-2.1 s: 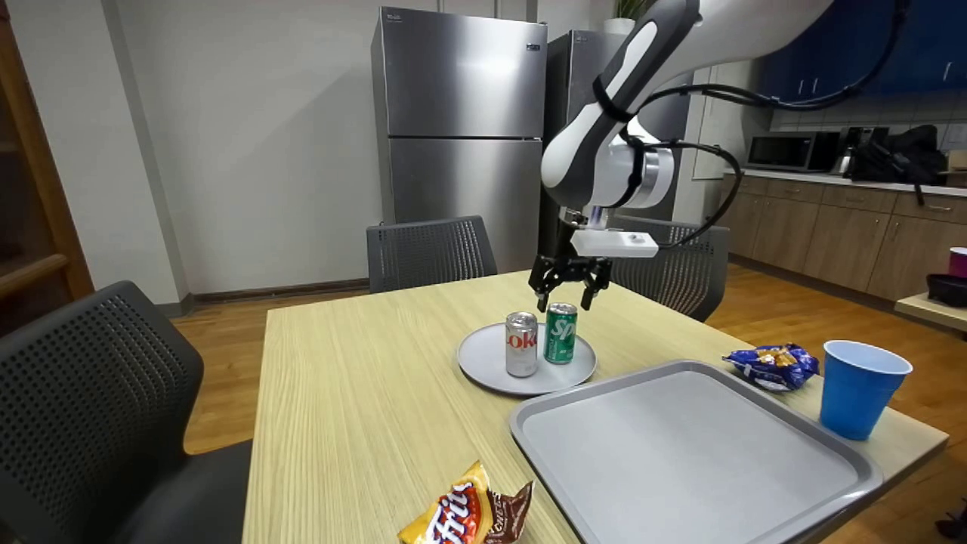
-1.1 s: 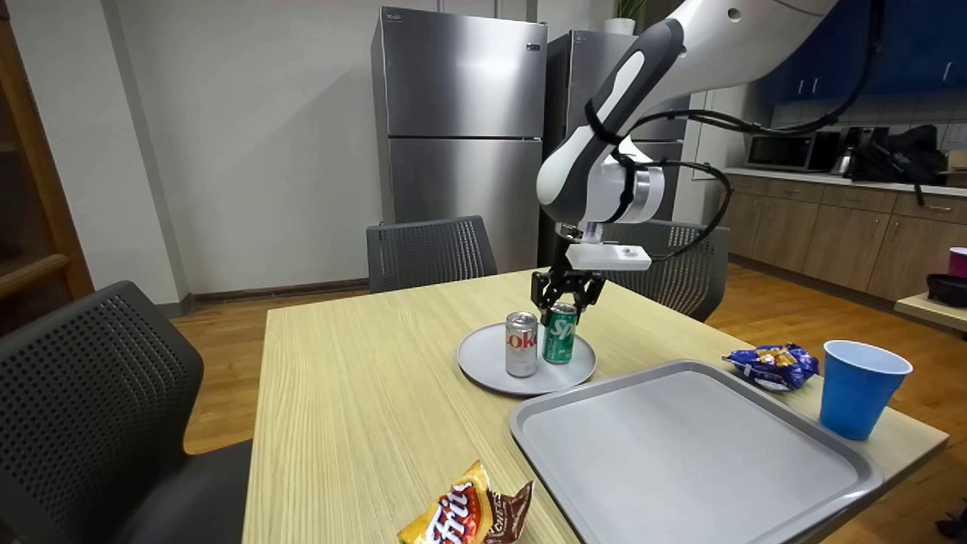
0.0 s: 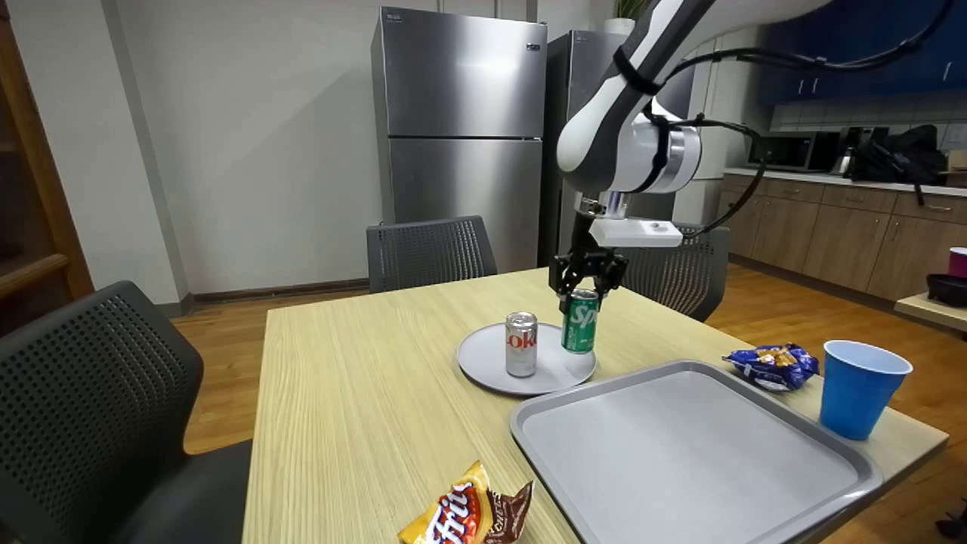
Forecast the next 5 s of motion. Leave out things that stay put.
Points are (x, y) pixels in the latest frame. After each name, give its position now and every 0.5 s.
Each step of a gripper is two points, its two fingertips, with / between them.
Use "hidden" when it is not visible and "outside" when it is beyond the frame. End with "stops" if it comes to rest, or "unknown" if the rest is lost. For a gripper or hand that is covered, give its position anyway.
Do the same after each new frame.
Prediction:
green Sprite can: (580, 322) (625, 332) (675, 348) (722, 361) (737, 370) (735, 376) (731, 388) (727, 395) (721, 397) stops
gripper: (592, 311)/(565, 314) (640, 320)/(610, 324) (689, 334)/(655, 337) (743, 346)/(705, 350) (757, 355)/(717, 358) (751, 363)/(712, 366) (748, 375)/(709, 378) (749, 378)/(703, 382) (729, 350)/(674, 358) (712, 318)/(659, 331) (708, 319)/(655, 333)

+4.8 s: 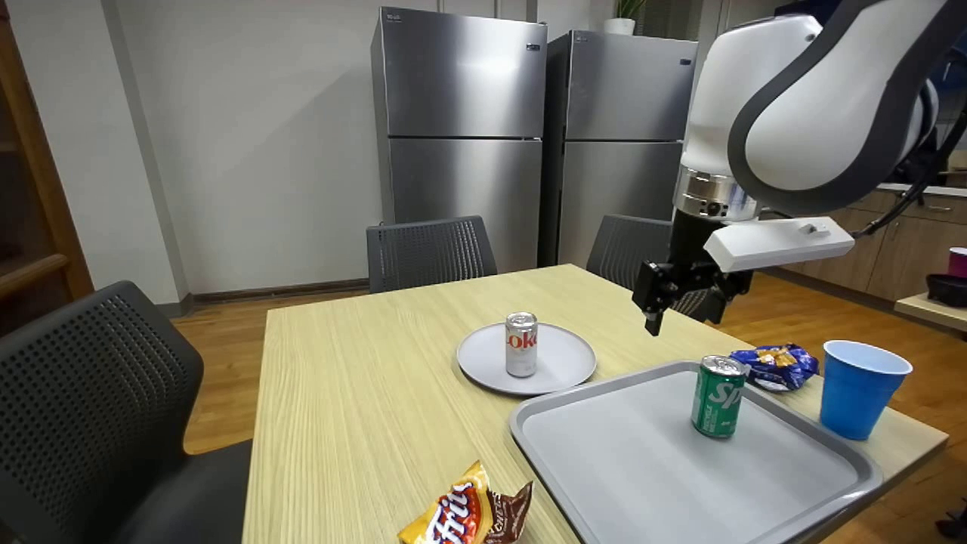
gripper: (708, 319)/(654, 333) (708, 319)/(655, 333) (701, 312)/(649, 326) (667, 291)/(617, 305) (633, 279)/(586, 292) (603, 284)/(559, 297) (578, 287)/(536, 302) (563, 294)/(523, 308) (551, 299)/(512, 312) (546, 302)/(508, 316) (546, 309)/(508, 323)

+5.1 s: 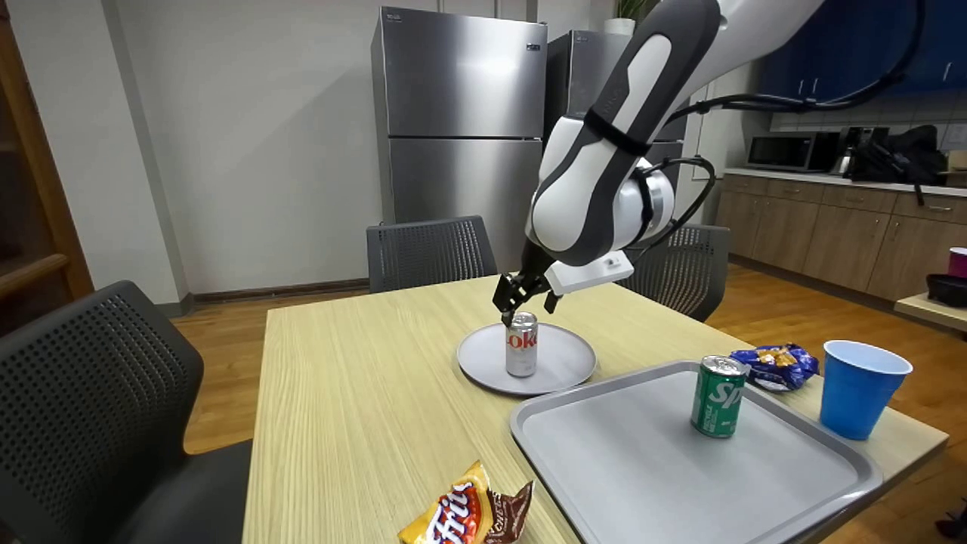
silver Diet Coke can: (521, 345) (521, 345) (521, 345) (521, 345) (522, 344) (524, 339) (529, 316) (548, 305) (571, 308) (595, 321) (619, 334)
gripper: (545, 311)/(508, 325) (544, 318)/(507, 333) (542, 322)/(505, 337) (539, 324)/(502, 338) (531, 330)/(506, 340) (533, 326)/(508, 336) (539, 303)/(515, 312) (559, 292)/(533, 301) (582, 294)/(554, 303) (602, 308)/(572, 319) (630, 313)/(601, 325)

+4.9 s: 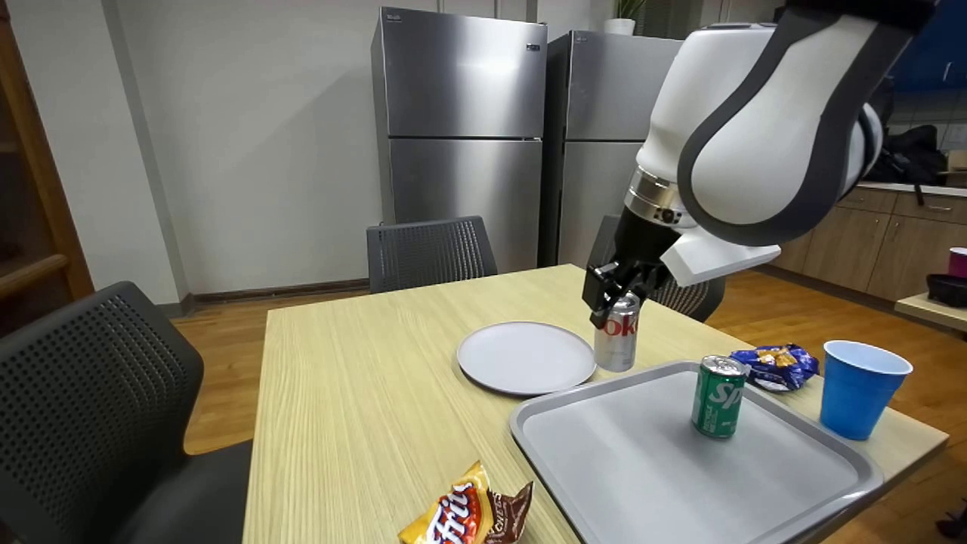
silver Diet Coke can: (616, 332) (632, 347) (641, 360) (643, 367) (646, 374) (652, 391) (657, 408) (656, 414) stops
gripper: (627, 312)/(598, 324) (642, 327)/(613, 340) (648, 336)/(621, 352) (654, 343)/(629, 361) (653, 345)/(628, 362) (659, 367)/(634, 384) (663, 384)/(638, 401) (662, 390)/(637, 407) (661, 393)/(638, 410) (664, 384)/(632, 410) (651, 354)/(620, 380)

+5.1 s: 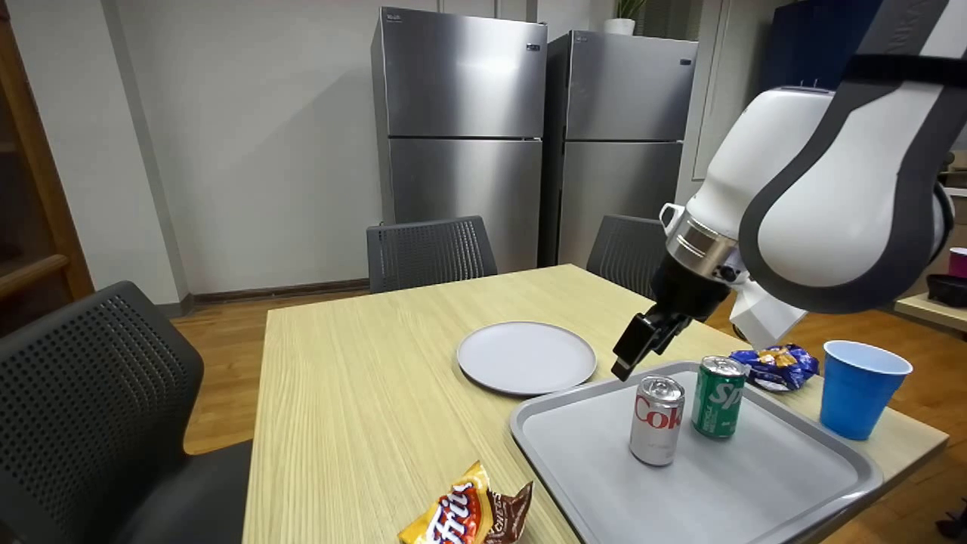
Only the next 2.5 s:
gripper: (651, 350)/(620, 376) (663, 321)/(631, 344) (689, 293)/(650, 312) (703, 282)/(661, 299) stops

